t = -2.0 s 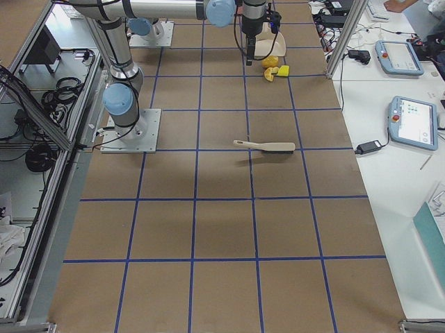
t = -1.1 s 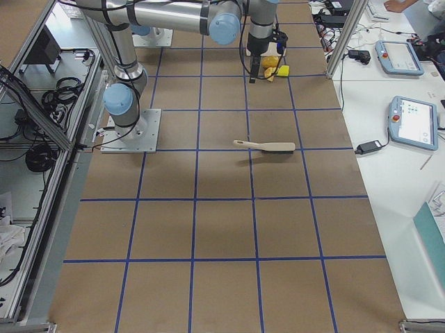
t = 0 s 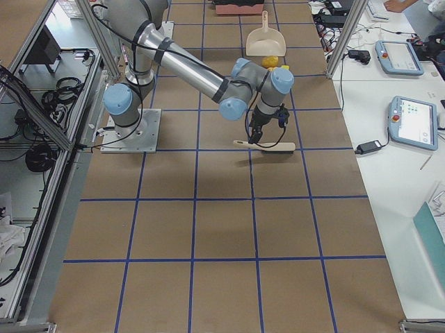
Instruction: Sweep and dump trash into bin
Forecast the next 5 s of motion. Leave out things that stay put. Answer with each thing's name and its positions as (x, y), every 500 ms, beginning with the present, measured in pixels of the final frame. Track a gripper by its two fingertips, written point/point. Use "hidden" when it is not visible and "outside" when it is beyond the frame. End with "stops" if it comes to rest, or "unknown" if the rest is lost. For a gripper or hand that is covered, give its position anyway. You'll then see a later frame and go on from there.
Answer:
beige hand brush: (267, 146) (267, 146) (268, 146) (269, 145) (270, 138) (269, 119) (268, 101) (269, 86) (268, 78) (265, 76) (262, 75)
robot's left gripper: outside outside outside (268, 5)/(256, 10) (274, 10)/(260, 13) (271, 15)/(258, 16) (270, 19)/(257, 20) (269, 21)/(258, 21) (268, 23)/(259, 24) stops
robot's right gripper: (248, 131)/(247, 147) (240, 136)/(240, 151) (235, 141)/(236, 151) (237, 143)/(237, 148) (236, 135)/(237, 140) (237, 120)/(238, 124) (237, 101)/(238, 104) (241, 83)/(242, 85) (238, 75)/(239, 77) (234, 72)/(235, 74) (235, 72)/(236, 74)

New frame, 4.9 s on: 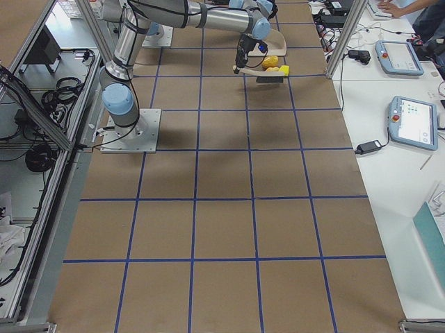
beige hand brush: (262, 75) (263, 75) (263, 74) (263, 72) (261, 68) (260, 64) (257, 59) (256, 52) (257, 43) (260, 44) (263, 51)
orange-yellow potato-shaped lump: (270, 62) (270, 62) (270, 62) (268, 60) (264, 57) (261, 54) (257, 51) (253, 47) stops
small croissant piece: (271, 71) (271, 71) (272, 71) (272, 69) (272, 65) (271, 62) (271, 60) hidden (272, 51) stops
yellow sponge piece: (284, 71) (284, 71) (284, 71) (284, 70) (284, 68) (284, 66) (282, 63) (280, 61) stops
robot's right gripper: (235, 72)/(236, 74) (236, 71)/(237, 73) (237, 71)/(237, 73) (237, 70)/(237, 72) (235, 67)/(235, 69) (233, 61)/(233, 64) (230, 56)/(231, 58) (229, 46)/(228, 48) (231, 38)/(230, 41) (233, 32)/(232, 35) (237, 44)/(236, 46)

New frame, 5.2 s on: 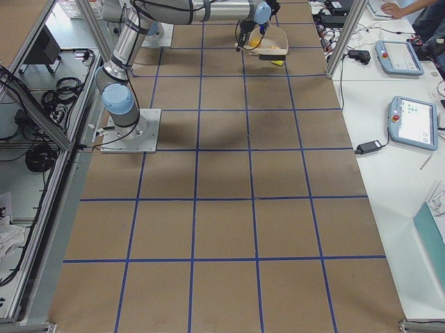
beige hand brush: (264, 53) (266, 57) (268, 62) (268, 63) (265, 61) (263, 59) (261, 53) (258, 48) (256, 42) (259, 39) (263, 48)
small croissant piece: (272, 51) (272, 51) (272, 51) (272, 51) (272, 51) (272, 51) (271, 47) (271, 43) (270, 39) hidden hidden
yellow sponge piece: (278, 59) (278, 59) (278, 58) (278, 58) (278, 56) (277, 55) (277, 50) (276, 46) (275, 41) stops
robot's right gripper: (238, 49)/(237, 52) (239, 58)/(238, 60) (243, 59)/(243, 62) (243, 59)/(243, 62) (239, 56)/(239, 58) (236, 51)/(235, 54) (231, 46)/(231, 49) (231, 41)/(230, 44) (231, 35)/(230, 38) (234, 33)/(233, 37) (237, 41)/(236, 44)

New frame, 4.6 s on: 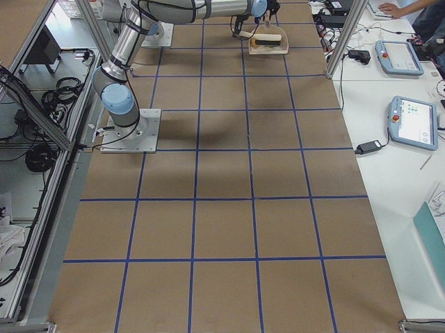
beige hand brush: (260, 39) (263, 50) (265, 66) (264, 89) (264, 109) (266, 122) (268, 134) (269, 141) (268, 143) stops
beige dustpan: (268, 37) (269, 36) (268, 30) (264, 16) (261, 7) hidden hidden hidden hidden hidden hidden
orange-yellow potato-shaped lump: (257, 39) (257, 38) (255, 33) (252, 18) (250, 8) hidden hidden hidden hidden hidden hidden
small croissant piece: hidden hidden (269, 32) (264, 17) (261, 8) hidden hidden hidden hidden hidden hidden
yellow sponge piece: (275, 42) (275, 41) (274, 35) (270, 20) (267, 11) hidden hidden hidden hidden hidden hidden
robot's left gripper: (269, 21)/(264, 21) (269, 20)/(264, 20) (268, 15)/(262, 15) (264, 3)/(259, 3) outside outside outside outside outside outside outside
robot's right gripper: (234, 34)/(234, 37) (237, 44)/(237, 47) (237, 60)/(236, 63) (235, 80)/(234, 84) (232, 105)/(232, 109) (233, 123)/(233, 127) (237, 134)/(237, 139) (237, 139)/(238, 143) (237, 140)/(238, 145) (239, 139)/(240, 147) (249, 122)/(250, 137)

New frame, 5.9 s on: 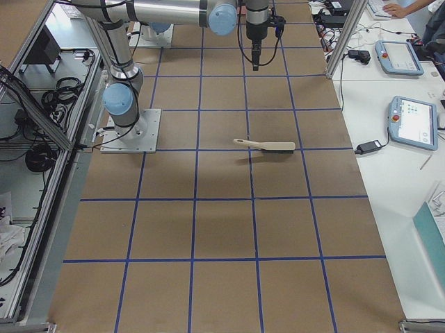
beige dustpan: hidden hidden hidden hidden (270, 27) (268, 32) (266, 37) stops
robot's left gripper: outside outside outside outside (270, 12)/(265, 13) (269, 20)/(264, 20) (268, 20)/(263, 20) (268, 21)/(262, 21) (271, 18)/(263, 18) (271, 10)/(262, 11) (266, 5)/(258, 8)
robot's right gripper: (258, 59)/(256, 73) (250, 39)/(249, 53) (247, 36)/(246, 50) stops

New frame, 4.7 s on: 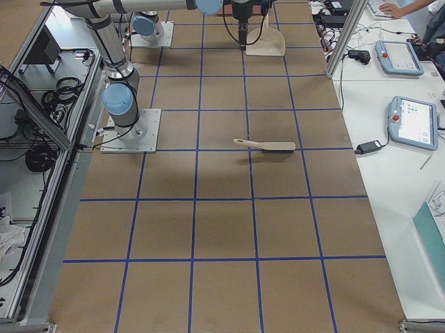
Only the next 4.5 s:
robot's left gripper: (269, 8)/(260, 9) (265, 5)/(257, 8) (262, 2)/(255, 8) (261, 0)/(254, 9) outside/(251, 4) outside outside stops

